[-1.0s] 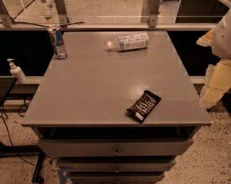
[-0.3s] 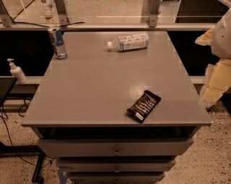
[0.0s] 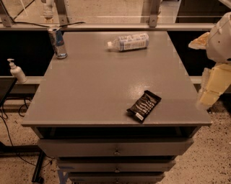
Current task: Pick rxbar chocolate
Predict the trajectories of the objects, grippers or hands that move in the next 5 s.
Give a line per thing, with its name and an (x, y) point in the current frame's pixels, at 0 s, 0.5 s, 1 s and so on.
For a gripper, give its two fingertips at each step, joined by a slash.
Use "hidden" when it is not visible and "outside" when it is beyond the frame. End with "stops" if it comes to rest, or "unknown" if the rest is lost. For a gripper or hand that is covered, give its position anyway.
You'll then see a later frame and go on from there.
black RXBAR chocolate bar: (144, 106) (144, 106) (144, 106) (144, 106) (144, 106) (144, 107) (145, 108) (147, 116) (151, 116) (152, 103) (149, 82)
robot gripper: (189, 46)/(200, 109) (163, 59)/(183, 117) (144, 70)/(172, 124) (138, 76)/(167, 128) (136, 80)/(164, 132) (137, 91)/(157, 129) (139, 97)/(154, 125) (146, 106)/(155, 123) (149, 105)/(159, 124) (151, 92)/(159, 110) (151, 72)/(156, 90)

